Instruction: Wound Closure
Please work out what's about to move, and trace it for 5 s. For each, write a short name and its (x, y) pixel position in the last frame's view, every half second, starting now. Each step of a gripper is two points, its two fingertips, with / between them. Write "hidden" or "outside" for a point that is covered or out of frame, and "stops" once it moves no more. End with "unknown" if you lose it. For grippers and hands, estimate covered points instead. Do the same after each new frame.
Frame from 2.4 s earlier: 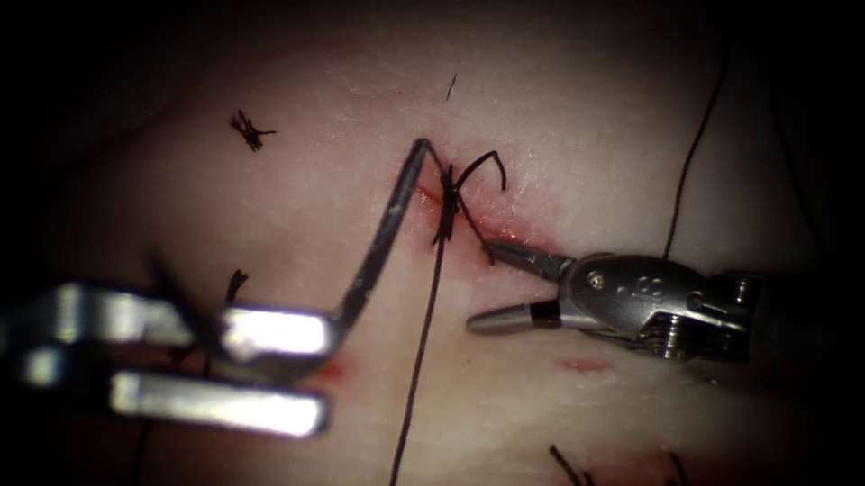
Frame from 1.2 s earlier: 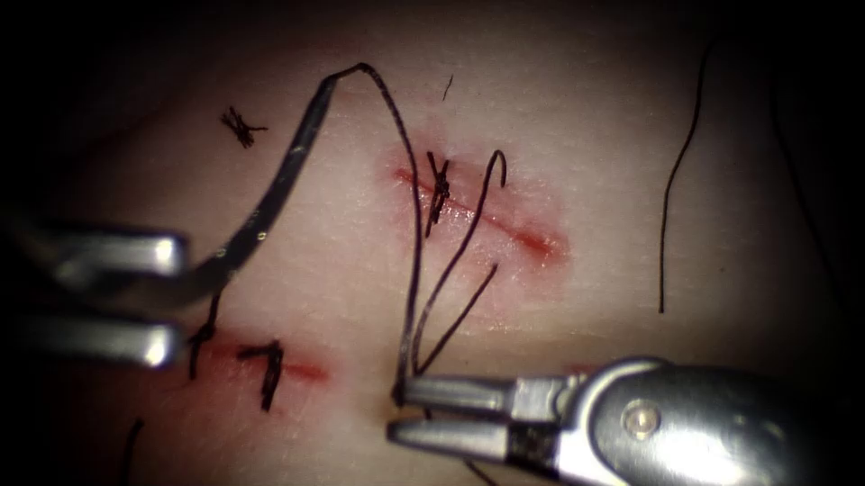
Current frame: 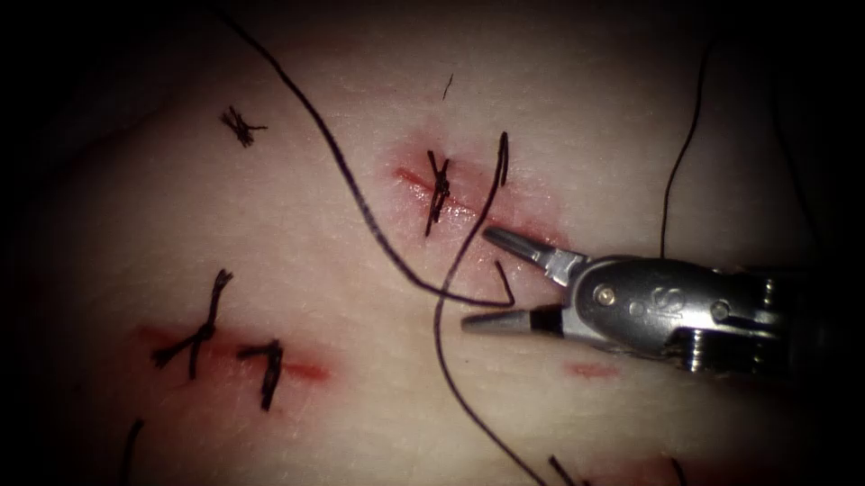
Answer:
black suture thread: (445, 292) (446, 315) (444, 335) (419, 286) (372, 294) (370, 294) (373, 302) (377, 309) (364, 321) (328, 340) (326, 337)
right gripper: (484, 232)/(462, 324) (436, 328)/(424, 385) (386, 414)/(384, 445) (383, 331)/(358, 472) (499, 255)/(470, 373) (493, 228)/(468, 321) (432, 314)/(415, 385) (371, 401)/(363, 448) (396, 400)/(386, 456) (550, 269)/(524, 381) (514, 250)/(499, 343)

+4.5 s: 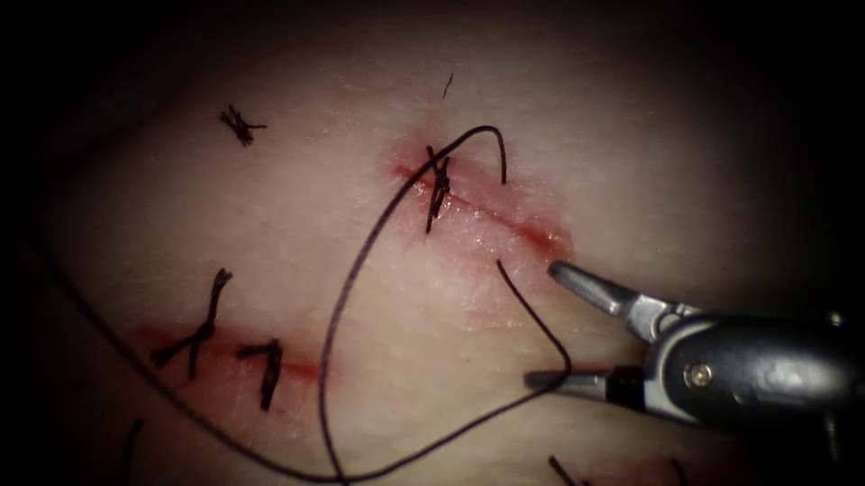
black suture thread: (328, 340) (326, 337) (384, 342) (429, 358) (385, 324) (297, 243) (284, 236) (284, 236) (385, 255) (438, 261) (448, 257)
curved suture needle: hidden hidden hidden hidden (187, 25) (192, 27) (227, 40) (200, 38) (183, 35) stops
left gripper: outside outside outside (187, 36)/(195, 55) (204, 46)/(214, 67) (210, 50)/(220, 72) (243, 65)/(255, 94) (219, 62)/(232, 89) (205, 58)/(218, 84) stops
right gripper: (550, 269)/(524, 381) (514, 250)/(499, 343) (498, 300)/(491, 343) (488, 331)/(487, 343) outside (469, 347)/(464, 468) (496, 228)/(487, 321) (484, 275)/(482, 290) outside outside (525, 260)/(515, 379)

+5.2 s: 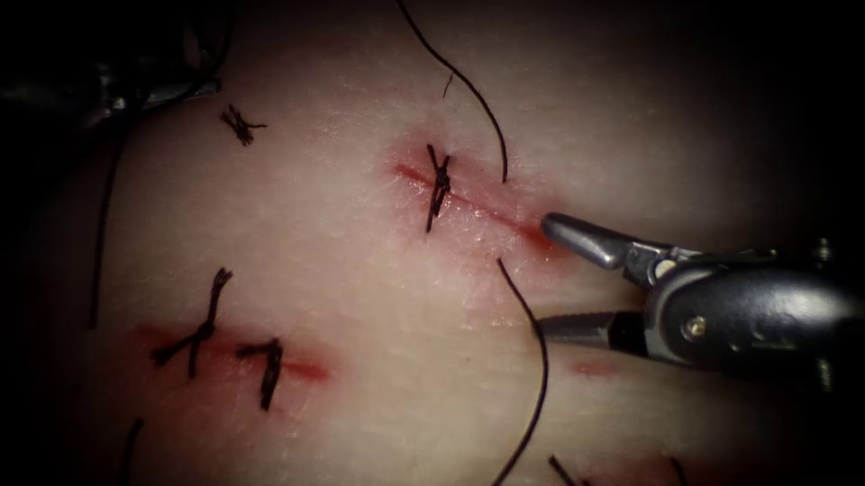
black suture thread: (453, 257) (453, 257) (487, 257) (465, 223) (464, 224) (480, 232) (483, 246) (486, 260) (481, 269) (442, 270) (432, 270)
curved suture needle: (186, 35) (193, 38) (193, 38) (195, 38) (196, 39) (199, 41) (205, 44) (211, 47) (212, 47) (246, 47) (272, 67)
frayed black thread scrap: (242, 127) (242, 127) (242, 127) (242, 127) (242, 127) (242, 127) (242, 127) (242, 127) (242, 127) (242, 127) (221, 107)
left gripper: (208, 59)/(220, 85) (214, 62)/(227, 89) (214, 63)/(227, 90) (215, 64)/(229, 91) (217, 65)/(230, 92) (219, 66)/(232, 94) (224, 70)/(237, 99) (229, 73)/(241, 103) (230, 74)/(242, 104) (268, 68)/(277, 97) (252, 61)/(258, 83)
right gripper: (543, 223)/(532, 328) (478, 216)/(472, 286) (477, 351)/(477, 367) outside outside (528, 280)/(520, 386) (503, 296)/(499, 361) (479, 313)/(479, 336) (431, 403)/(431, 421) (486, 389)/(487, 478) (563, 287)/(551, 389)

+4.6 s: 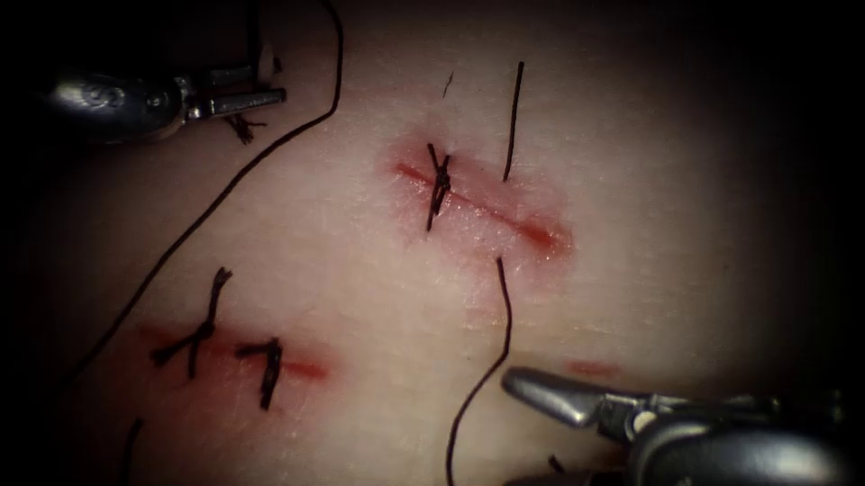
curved suture needle: (254, 47) (276, 72) (298, 98) (301, 103) stops
frayed black thread scrap: (242, 127) (216, 102) (190, 77) (197, 100) (212, 136) (222, 126) stops
left gripper: (277, 66)/(285, 96) (246, 60)/(251, 79) (214, 54)/(218, 63) (173, 80)/(184, 123) (128, 115)/(150, 203) (259, 115)/(283, 228) (341, 163)/(354, 257) (387, 220)/(394, 286) (416, 280)/(406, 366) (449, 340)/(417, 456) (501, 412)/(466, 484)
right gripper: (503, 379)/(504, 484) (578, 264)/(563, 364) (653, 149)/(622, 243) (658, 127)/(624, 222) (646, 130)/(611, 225) (554, 113)/(518, 166) (489, 86)/(458, 135) (503, 66)/(484, 96) (560, 29)/(521, 93) (616, 36)/(578, 103) (622, 39)/(584, 108)

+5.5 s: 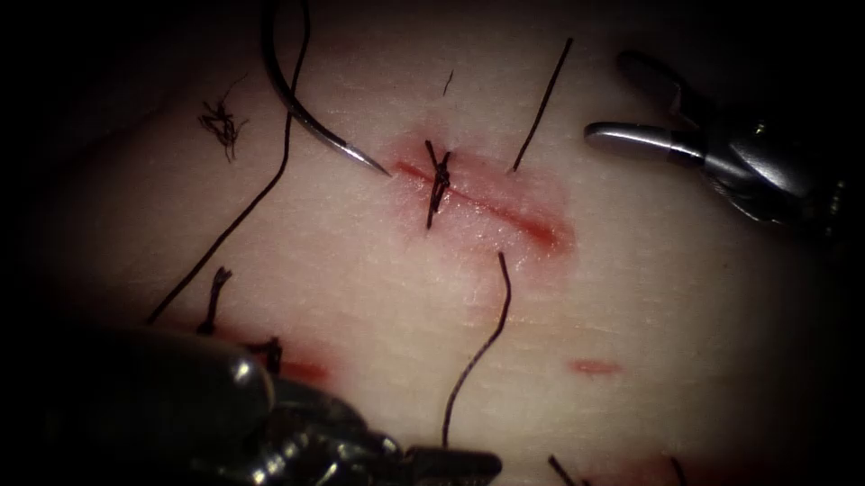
black suture thread: (432, 265) (437, 263) (438, 262) (435, 262) (435, 262) (448, 248) (459, 237) (456, 229) (371, 229) (343, 219) (340, 211)
left gripper: (500, 462)/(493, 478) (503, 414)/(496, 431) (501, 384)/(493, 401) (494, 381)/(487, 398) (495, 381)/(487, 398) (532, 350)/(481, 433) (562, 356)/(504, 450) (560, 374)/(513, 443) (468, 355)/(454, 381) (407, 334)/(399, 352) (375, 314)/(369, 332)
right gripper: (619, 58)/(585, 131) (567, 144)/(548, 250) (515, 194)/(506, 316) (463, 208)/(460, 301) (418, 261)/(418, 281) (459, 187)/(457, 205) (465, 139)/(462, 155) (474, 105)/(470, 120) (473, 126)/(470, 140) (513, 108)/(511, 124) (542, 88)/(540, 105)

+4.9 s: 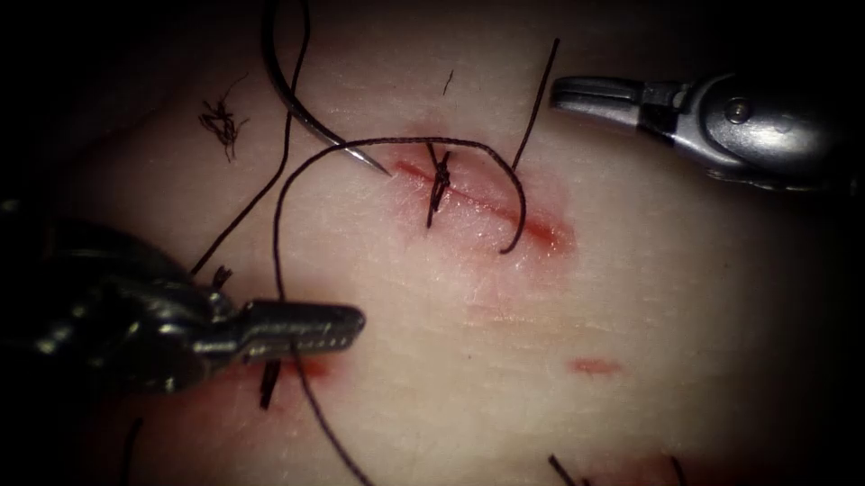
black suture thread: (331, 209) (375, 219) (418, 229) (451, 236) (441, 236) (406, 229) (406, 227) (417, 227) (427, 227) (423, 236) (412, 250)
curved suture needle: (304, 103) (304, 103) (304, 103) (304, 103) (304, 103) (302, 103) (297, 105) (292, 108) (286, 111) (276, 124) (264, 140)
frayed black thread scrap: (222, 126) (222, 126) (222, 126) (222, 126) hidden hidden hidden hidden (219, 127) (210, 136) (197, 153)
left gripper: (364, 317)/(357, 335) (423, 302)/(416, 319) (482, 286)/(476, 303) (528, 269)/(521, 286) (518, 245)/(509, 267) (462, 121)/(458, 149) (453, 105)/(450, 131) (458, 121)/(455, 144) (464, 138)/(459, 157) (454, 149)/(450, 167) (453, 175)/(450, 194)
right gripper: (553, 86)/(551, 103) (498, 97)/(496, 113) (444, 107)/(441, 123) (402, 110)/(396, 137) (412, 85)/(392, 167) (398, 112)/(388, 212) (401, 131)/(399, 231) (409, 144)/(414, 244) (416, 158)/(428, 257) (446, 161)/(457, 248) (485, 130)/(491, 212)

